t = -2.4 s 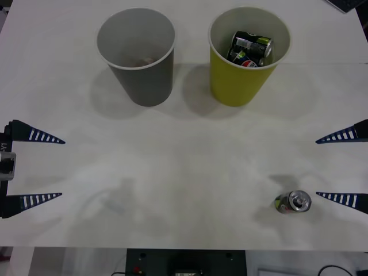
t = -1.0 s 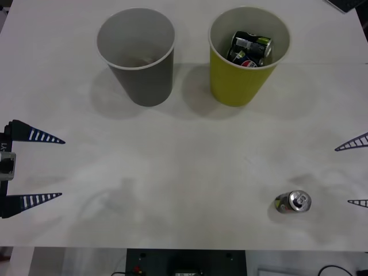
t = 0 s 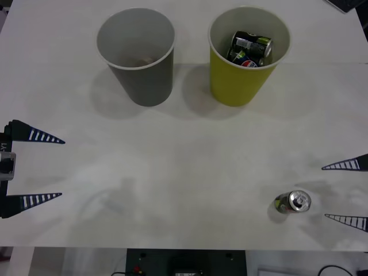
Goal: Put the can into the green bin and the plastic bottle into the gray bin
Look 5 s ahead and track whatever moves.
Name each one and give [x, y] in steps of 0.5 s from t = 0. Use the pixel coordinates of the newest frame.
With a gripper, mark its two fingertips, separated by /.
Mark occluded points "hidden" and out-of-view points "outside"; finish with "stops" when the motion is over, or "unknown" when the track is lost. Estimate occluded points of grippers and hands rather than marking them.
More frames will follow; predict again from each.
black Pepsi can: [293, 202] [293, 202] [293, 202] [293, 202] [292, 204] [292, 207] [294, 200] [297, 191] [300, 182] [301, 174] [300, 157]
robot's right gripper: [328, 214]/[324, 171] [318, 219]/[317, 177] [301, 223]/[304, 182] [288, 224]/[293, 185] [274, 225]/[282, 188] [276, 214]/[280, 196] [276, 206]/[277, 203] [274, 196]/[275, 192] [287, 186]/[287, 182] [287, 175]/[288, 171] [286, 157]/[287, 154]

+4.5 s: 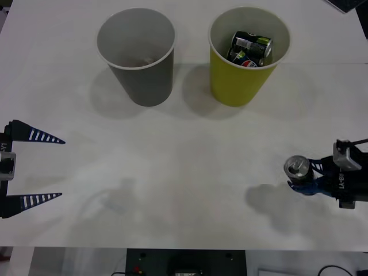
black Pepsi can: [301, 175] [300, 159] [298, 129] [298, 94] [290, 55] [273, 24] [263, 20] [243, 53] [240, 61] stops
robot's right gripper: [288, 176]/[288, 172] [286, 158]/[287, 155] [281, 129]/[283, 127] [282, 95]/[284, 93] [277, 60]/[279, 58] [259, 27]/[261, 26] [249, 20]/[251, 19] [241, 28]/[261, 12] [254, 21]/[275, 3] [281, 38]/[291, 12] [298, 81]/[300, 44]

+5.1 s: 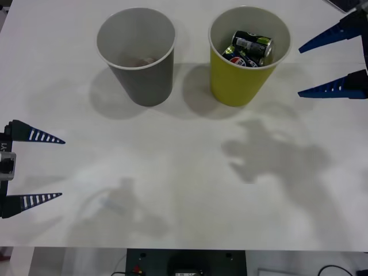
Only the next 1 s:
robot's right gripper: [303, 92]/[303, 52] [315, 133]/[310, 88] [317, 168]/[310, 122]

